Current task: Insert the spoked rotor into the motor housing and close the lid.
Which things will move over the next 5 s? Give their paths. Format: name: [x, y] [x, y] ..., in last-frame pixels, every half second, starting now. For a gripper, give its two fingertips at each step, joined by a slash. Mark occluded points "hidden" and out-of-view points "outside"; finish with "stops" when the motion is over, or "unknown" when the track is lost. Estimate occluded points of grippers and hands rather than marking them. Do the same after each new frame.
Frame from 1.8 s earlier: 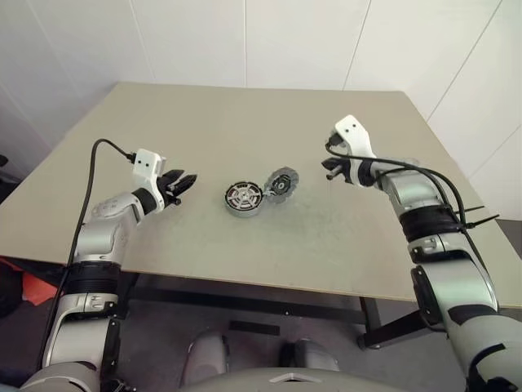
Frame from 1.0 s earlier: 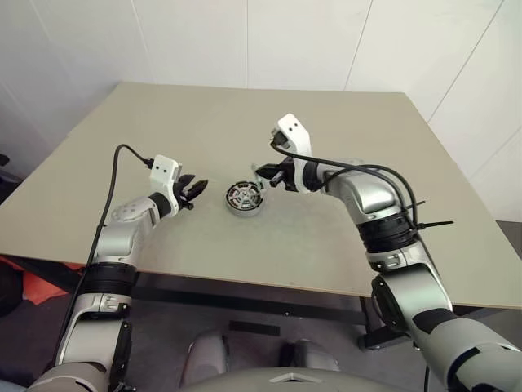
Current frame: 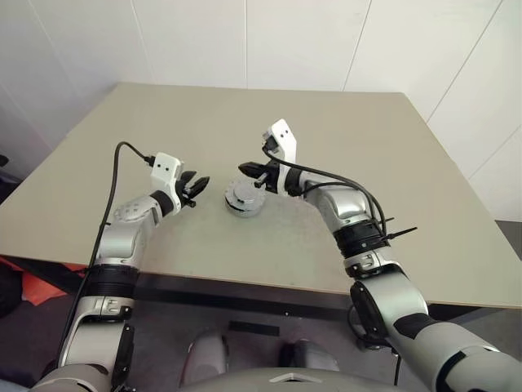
left gripper: [197, 171]/[210, 176] [197, 171]/[210, 176] [195, 171]/[208, 176] [195, 171]/[208, 176] [187, 173]/[201, 179] [183, 175]/[196, 180] [182, 176]/[195, 180] [183, 177]/[196, 182] [184, 178]/[197, 183] [217, 176]/[226, 177] [241, 180]/[246, 183]
right gripper: [238, 167]/[245, 163] [238, 197]/[257, 176] [232, 195]/[250, 174] [234, 201]/[250, 181] [234, 201]/[249, 181] [234, 199]/[249, 181] [234, 198]/[248, 180] [233, 199]/[247, 182] stops

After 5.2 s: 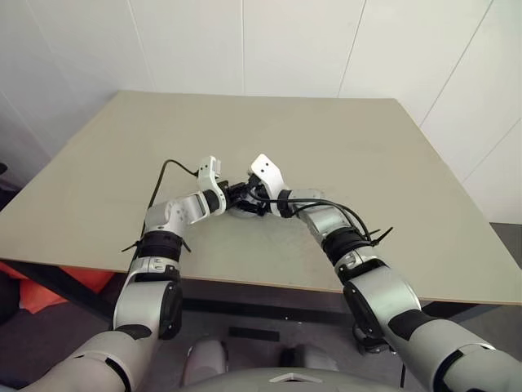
round gray motor housing with spoked rotor: [245, 202] [246, 202] [247, 203] [246, 204] [244, 204] [241, 204] [241, 203] [239, 201] [240, 195] [243, 172] [233, 167]
round gray motor lid: [245, 197] [246, 198] [247, 198] [246, 199] [244, 199] [241, 198] [241, 198] [240, 195] [241, 188] [245, 167] [234, 161]
left gripper: [245, 184]/[249, 189] [246, 183]/[247, 189] [246, 183]/[245, 189] [248, 184]/[245, 190] [246, 188]/[242, 192] [237, 190]/[233, 194] [232, 189]/[230, 194] [226, 191]/[223, 196] [222, 188]/[219, 193] [204, 172]/[202, 176] [205, 160]/[208, 174]
right gripper: [234, 203]/[247, 185] [235, 203]/[250, 182] [237, 203]/[254, 178] [256, 194]/[266, 171] [275, 193]/[279, 196] [249, 202]/[256, 206] [236, 194]/[254, 205] [229, 191]/[248, 205] [232, 186]/[247, 200] [238, 161]/[250, 179] [229, 155]/[241, 174]

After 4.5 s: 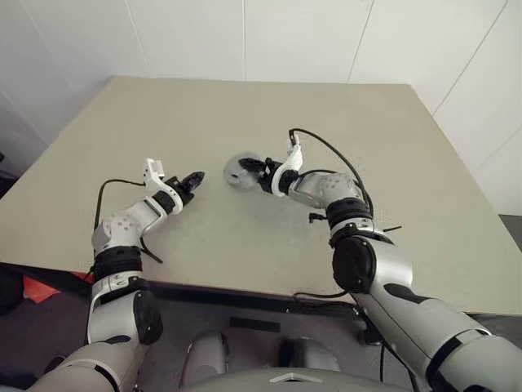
round gray motor housing with spoked rotor: [243, 172] [233, 167] [223, 163] [225, 159] [226, 156] [227, 154] [229, 155] [223, 158] [191, 165] [144, 187] [143, 187]
round gray motor lid: [245, 167] [234, 161] [223, 155] [225, 152] [227, 148] [228, 147] [229, 148] [223, 151] [191, 161] [143, 182] [142, 183]
left gripper: [204, 172]/[202, 176] [205, 160]/[208, 174] [206, 147]/[214, 172] [209, 142]/[218, 169] [219, 138]/[226, 166] [218, 137]/[224, 163] [220, 140]/[223, 162] [214, 144]/[217, 165] [180, 154]/[185, 171] [130, 175]/[136, 191] [129, 156]/[143, 166]
right gripper: [238, 161]/[250, 179] [229, 155]/[241, 174] [219, 149]/[232, 168] [222, 146]/[233, 165] [221, 144]/[234, 163] [222, 142]/[235, 162] [222, 141]/[236, 163] [224, 140]/[239, 163] [233, 140]/[250, 157] [231, 143]/[249, 158] [235, 148]/[254, 155]

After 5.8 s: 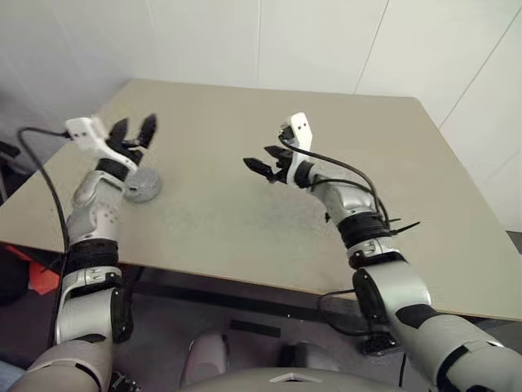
left gripper: [127, 118]/[155, 114] [204, 157]/[227, 168] [219, 170]/[241, 185] [218, 171]/[240, 186] [216, 171]/[238, 185] [214, 165]/[237, 178] [212, 158]/[236, 172] [208, 155]/[232, 168] [205, 152]/[230, 166] stops
right gripper: [243, 159]/[263, 148] [281, 179]/[298, 161] [288, 178]/[307, 158] [290, 169]/[310, 150] [292, 161]/[314, 143] [294, 159]/[316, 143] [296, 159]/[317, 143] stops

